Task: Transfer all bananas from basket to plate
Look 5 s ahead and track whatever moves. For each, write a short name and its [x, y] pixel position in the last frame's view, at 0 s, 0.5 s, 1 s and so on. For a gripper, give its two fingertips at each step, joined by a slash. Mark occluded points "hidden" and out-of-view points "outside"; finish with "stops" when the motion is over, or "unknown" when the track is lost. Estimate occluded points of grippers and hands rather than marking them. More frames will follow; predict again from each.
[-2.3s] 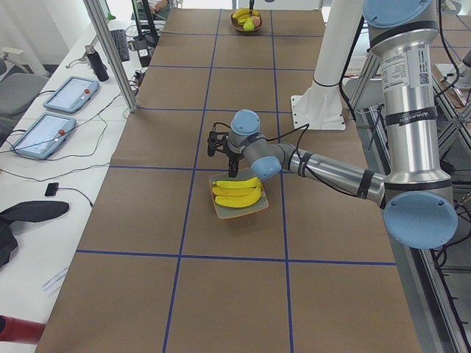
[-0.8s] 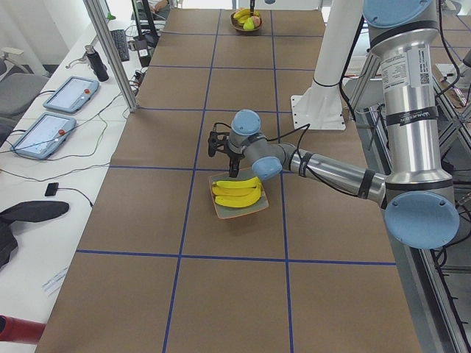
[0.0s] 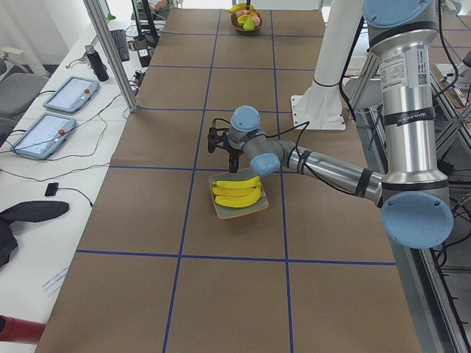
yellow banana: [241, 8] [233, 9] [224, 9] [219, 17] [218, 34] [217, 50] [220, 58] [226, 61] stops
robot's left gripper: [231, 169]/[232, 148] [228, 162]/[228, 142] [219, 135]/[217, 116] [216, 110]/[214, 91] [219, 94]/[216, 75] [219, 82]/[215, 63] [219, 80]/[215, 61] [217, 76]/[214, 57] [215, 75]/[213, 56] [217, 75]/[216, 56] [221, 74]/[219, 56]
robot's right gripper: [248, 12]/[248, 9] [240, 5]/[240, 3] [232, 10]/[232, 9] [225, 24]/[225, 23] [224, 44]/[226, 43] [226, 55]/[228, 54] [229, 67]/[231, 67] [231, 68]/[233, 70] [235, 68]/[238, 69] stops

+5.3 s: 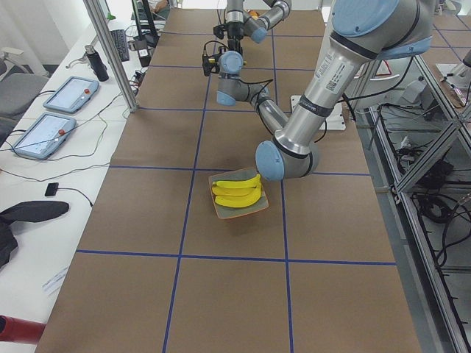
yellow banana: [227, 62] [226, 62] [226, 63] [225, 67] [225, 86] [225, 104] [225, 125] [228, 163] [231, 198] [233, 204] [236, 205]
robot's left gripper: [222, 73]/[221, 57] [223, 70]/[222, 58] [223, 69]/[223, 60] [223, 70]/[223, 61] [224, 80]/[224, 71] [218, 112]/[217, 103] [225, 156]/[224, 147] [227, 184]/[226, 175] [231, 203]/[230, 193] [236, 212]/[235, 203] [239, 214]/[238, 205]
robot's right gripper: [234, 67]/[237, 69] [234, 67]/[237, 69] [234, 66]/[237, 69] [233, 62]/[238, 67] [233, 56]/[239, 61] [227, 47]/[232, 52] [224, 46]/[228, 49] [223, 45]/[227, 47] [228, 36]/[229, 36] [230, 28]/[230, 26] [229, 24]/[229, 21]

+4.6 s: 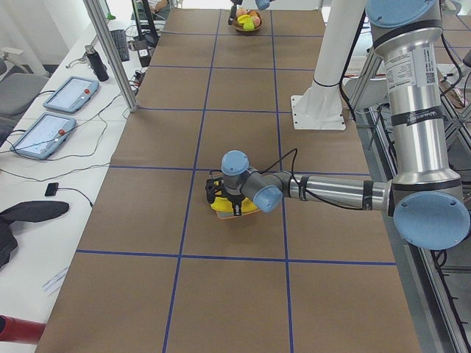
robot's left gripper: [237, 213]/[236, 204] [240, 213]/[239, 205] [240, 212]/[239, 204] [239, 212]/[239, 203] [239, 214]/[239, 196] [238, 200]/[238, 181] [230, 188]/[234, 169] [218, 209]/[227, 189] [216, 221]/[222, 199] [217, 223]/[220, 199] [216, 227]/[221, 203]
robot's right gripper: [230, 27]/[230, 25] [230, 23]/[229, 20] [230, 23]/[229, 19] [230, 23]/[229, 19] [230, 22]/[229, 19] [230, 22]/[229, 18] [232, 19]/[231, 15] [233, 15]/[232, 10] [233, 9]/[231, 4] [237, 9]/[235, 4] [237, 7]/[235, 2]

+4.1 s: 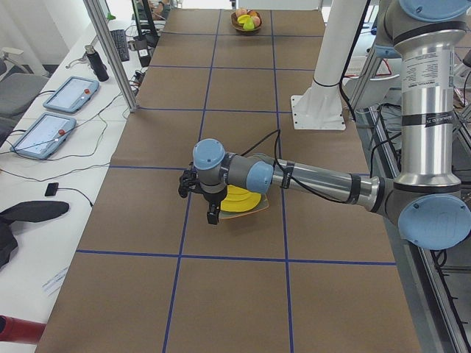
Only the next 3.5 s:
robot's left gripper: [216, 221]/[221, 198] [217, 223]/[220, 199] [217, 228]/[222, 204] [216, 224]/[220, 200] [215, 220]/[218, 195] [214, 214]/[218, 190] stops

